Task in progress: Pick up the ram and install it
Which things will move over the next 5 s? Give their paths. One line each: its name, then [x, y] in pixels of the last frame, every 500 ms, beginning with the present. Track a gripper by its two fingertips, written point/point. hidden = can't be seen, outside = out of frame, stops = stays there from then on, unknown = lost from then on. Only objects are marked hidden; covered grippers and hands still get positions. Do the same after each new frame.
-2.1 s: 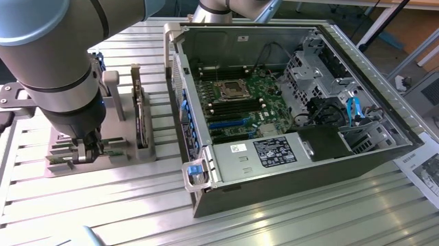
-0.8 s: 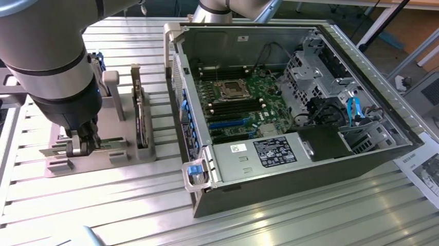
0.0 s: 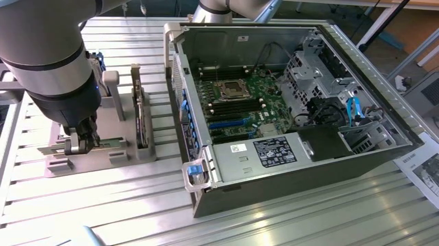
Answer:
green RAM stick: [80, 147] [80, 147] [79, 146] [77, 144] [74, 139] [71, 136] [69, 133] [67, 131] [66, 129] [64, 127] [60, 121]
black robot gripper: [90, 146]/[90, 143] [90, 146]/[90, 143] [90, 145]/[90, 142] [88, 142]/[88, 140] [85, 138]/[85, 135] [83, 134]/[83, 131] [81, 131]/[81, 128] [80, 129]/[80, 126] [79, 127]/[79, 124] [78, 125]/[78, 122] [75, 119]/[75, 117]

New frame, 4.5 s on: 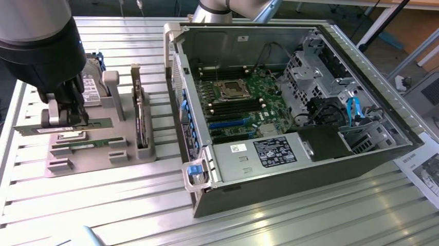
green RAM stick: [64, 127] [60, 121] [56, 116] [52, 110] [49, 106] [49, 106] [55, 105] [67, 104] [81, 103] [94, 102] [114, 100]
black robot gripper: [78, 125]/[78, 122] [75, 119]/[75, 117] [72, 114]/[72, 111] [69, 108]/[69, 105] [67, 104]/[67, 101] [67, 104]/[67, 101] [73, 103]/[73, 100] [84, 102]/[84, 99] [98, 101]/[98, 98] [112, 99]/[112, 97] [131, 98]/[131, 95]

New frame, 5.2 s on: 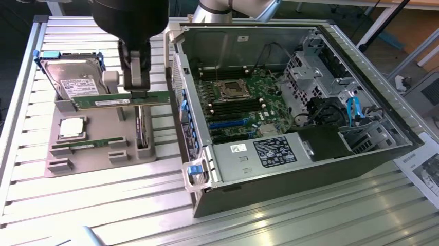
green RAM stick: [122, 100] [139, 98] [155, 97] [171, 96] [188, 94] [200, 93] [212, 92] [223, 91] [235, 90] [248, 89] [257, 88]
black robot gripper: [139, 97]/[139, 94] [156, 96]/[155, 93] [172, 94]/[171, 92] [188, 93]/[188, 90] [204, 92]/[204, 89] [216, 91]/[215, 88] [227, 90]/[227, 87] [239, 88]/[238, 86] [250, 87]/[250, 85] [263, 87]/[262, 84] [272, 86]/[271, 83]

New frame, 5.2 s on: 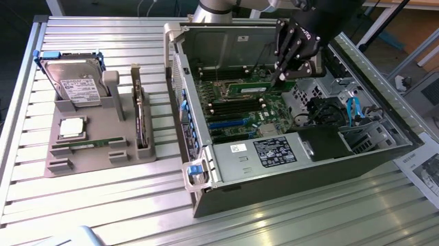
green RAM stick: [261, 88] [265, 88] [266, 87] [265, 85] [264, 83] [263, 81] [262, 79] [261, 78] [260, 77] [258, 75] [257, 73]
black robot gripper: [276, 85]/[275, 83] [279, 85]/[279, 82] [281, 84]/[280, 81] [280, 82]/[279, 80] [278, 81]/[278, 78] [277, 79]/[277, 76] [276, 77]/[275, 74] [275, 76]/[274, 73] [274, 74]/[273, 72] [272, 73]/[271, 70] [271, 71]/[270, 68]

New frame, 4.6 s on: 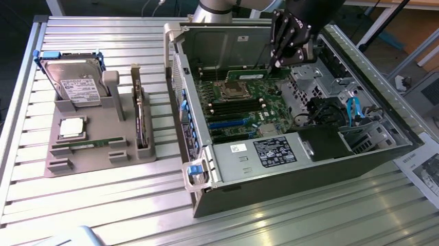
green RAM stick: [258, 74] [257, 72] [256, 70] [255, 68] [255, 67] [254, 66] [254, 65] [253, 64] [251, 61] [249, 58] [247, 56]
black robot gripper: [272, 72]/[271, 70] [270, 70]/[270, 67] [269, 68]/[268, 65] [268, 66]/[267, 63] [268, 65]/[267, 62] [267, 64]/[266, 61] [267, 63]/[266, 60] [266, 62]/[265, 59] [264, 59]/[263, 57] [262, 56]/[261, 54] [259, 53]/[259, 51]

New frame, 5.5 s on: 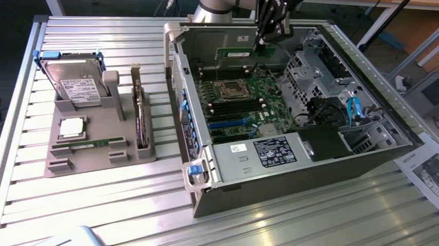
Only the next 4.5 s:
green RAM stick: [245, 53] [244, 56] [244, 59] [243, 61] [242, 64] [243, 66] [245, 66] stops
black robot gripper: [257, 51]/[257, 48] [256, 54]/[256, 51] [256, 57]/[255, 54] [255, 60]/[254, 57] [254, 63]/[253, 60] [255, 65]/[254, 62] [257, 65]/[256, 62] [258, 65]/[257, 63] stops

